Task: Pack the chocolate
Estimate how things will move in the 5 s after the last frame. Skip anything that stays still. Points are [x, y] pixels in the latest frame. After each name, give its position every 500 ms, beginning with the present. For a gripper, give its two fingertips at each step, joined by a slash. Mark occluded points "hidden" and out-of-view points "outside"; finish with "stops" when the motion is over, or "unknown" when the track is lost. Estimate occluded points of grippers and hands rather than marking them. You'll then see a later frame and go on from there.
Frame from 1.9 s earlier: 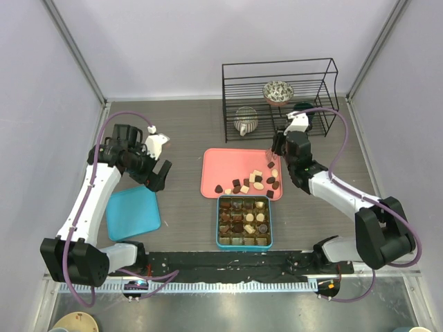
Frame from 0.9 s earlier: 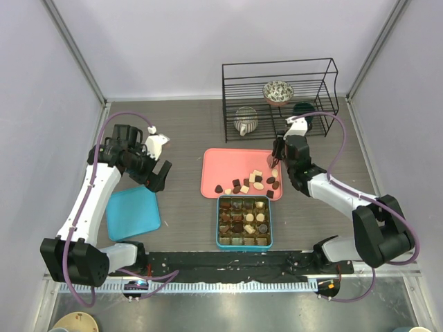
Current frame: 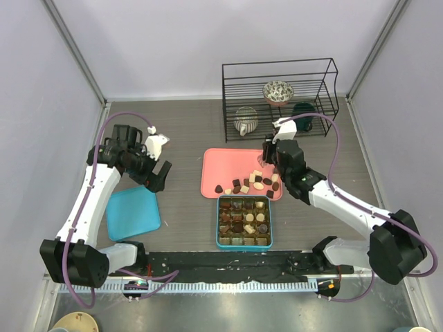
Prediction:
metal tongs: [269, 155] [263, 157] [260, 160] [262, 162] [264, 164] [258, 159] [245, 200] [238, 226] [239, 226] [240, 206] [242, 174]
small white chocolate block: [258, 173] [258, 173] [258, 173] [259, 174] [260, 174] [242, 161] [228, 208] [221, 237] [223, 238] stops
robot's right gripper: [265, 144]/[272, 143] [258, 147]/[266, 146] [254, 151]/[265, 150] [257, 154]/[268, 152] [262, 154]/[267, 153] [250, 142]/[255, 141] [227, 198]/[231, 194] [223, 220]/[227, 216] [221, 221]/[228, 214] [224, 211]/[230, 205] [235, 150]/[241, 148]

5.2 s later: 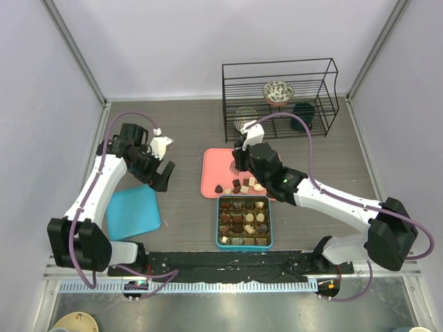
metal tongs: [242, 163] [242, 166] [241, 168] [240, 170] [242, 167] [244, 172] [247, 193] [249, 215] [250, 220] [253, 205] [256, 166]
dark square chocolate: [236, 183] [236, 183] [237, 183] [237, 183] [237, 177] [234, 179] [233, 202] [238, 228] [238, 238] stops
robot's right gripper: [234, 152]/[240, 149] [229, 155]/[238, 151] [231, 163]/[242, 158] [233, 163]/[242, 160] [235, 163]/[242, 160] [238, 150]/[245, 147] [237, 196]/[242, 191] [237, 215]/[242, 211] [233, 216]/[242, 208] [240, 201]/[246, 197] [249, 152]/[255, 151]

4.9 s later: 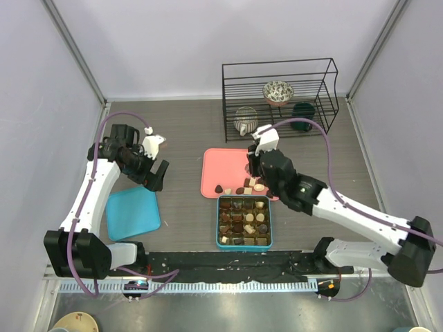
metal tongs: [256, 167] [252, 158] [249, 162] [250, 168] [253, 171] [255, 168] [257, 158] [264, 181] [267, 203] [265, 206] [264, 191]
brown rectangular chocolate: [246, 182] [246, 182] [246, 182] [248, 183] [250, 184] [251, 179] [247, 169] [244, 198] [251, 229] [251, 239] [251, 241]
robot's right gripper: [249, 155]/[254, 153] [245, 148]/[253, 145] [242, 154]/[253, 151] [243, 161]/[253, 158] [247, 162]/[255, 160] [249, 157]/[254, 155] [248, 144]/[253, 143] [256, 178]/[261, 176] [258, 201]/[263, 199] [255, 204]/[262, 201] [254, 190]/[259, 188]

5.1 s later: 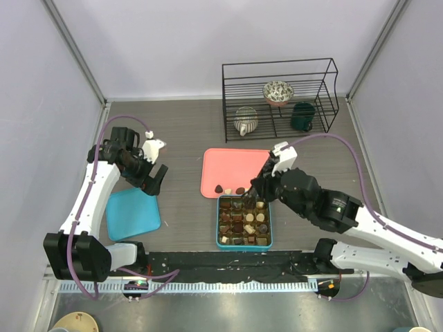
metal tongs: [264, 186] [260, 157] [260, 160] [261, 162] [262, 165] [259, 167] [256, 168] [256, 165] [257, 166] [258, 169] [262, 170]
robot's right gripper: [252, 180]/[258, 178] [254, 147]/[260, 146] [249, 148]/[258, 146] [255, 154]/[265, 152] [259, 156]/[268, 155] [256, 156]/[265, 154] [250, 160]/[259, 158] [249, 154]/[259, 152] [250, 158]/[259, 156] [251, 160]/[260, 158] [255, 163]/[262, 161]

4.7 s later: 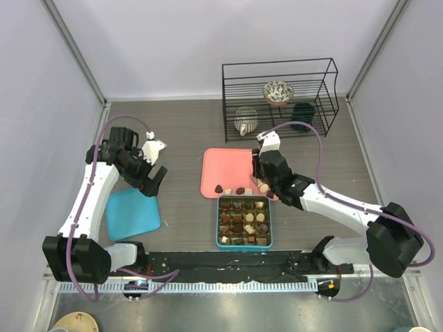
metal tongs: [259, 171] [265, 169] [271, 167] [270, 189] [273, 208] [273, 210] [284, 193] [294, 188] [302, 189] [309, 190] [309, 190]
white rectangular chocolate: [259, 183] [261, 181] [264, 178] [259, 208] [263, 232] [263, 240] stops
robot's left gripper: [139, 179]/[157, 193] [139, 182]/[157, 195] [138, 182]/[156, 196] [139, 183]/[158, 196] [139, 183]/[158, 197] [139, 183]/[158, 197] [139, 184]/[158, 197] [137, 183]/[157, 197] [132, 193]/[151, 207] [137, 193]/[156, 207] [145, 191]/[164, 203]
robot's right gripper: [254, 162]/[261, 160] [256, 163]/[262, 161] [261, 155]/[267, 153] [261, 183]/[267, 180] [266, 206]/[271, 204] [263, 209]/[272, 205] [279, 190]/[283, 190] [297, 185]/[303, 185] [295, 187]/[310, 182] [300, 159]/[317, 157] [294, 149]/[310, 150]

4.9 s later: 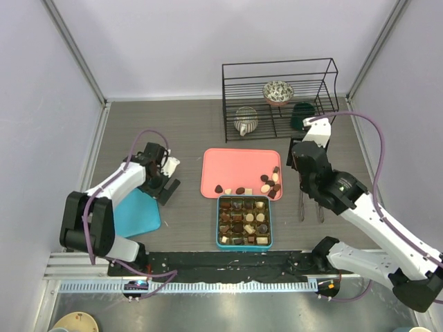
blue box lid: [133, 212] [133, 212] [135, 211] [136, 206] [139, 187] [158, 178] [178, 184] [193, 191] [199, 197] [205, 201] [215, 207]
robot's left gripper: [145, 191]/[164, 203] [147, 191]/[166, 203] [152, 195]/[165, 202] [159, 198]/[160, 199] [158, 188]/[158, 188] [168, 197]/[168, 198] [179, 210]/[179, 210] [184, 219]/[184, 219] [186, 224]/[186, 224] [190, 229]/[190, 229] [194, 230]/[194, 230]
robot's right gripper: [295, 148]/[311, 149] [279, 152]/[294, 151] [272, 153]/[287, 151] [266, 154]/[280, 151] [252, 163]/[265, 157] [235, 187]/[244, 167] [235, 204]/[237, 184] [236, 207]/[236, 186] [234, 218]/[231, 199] [230, 211]/[225, 195] [225, 214]/[218, 202]

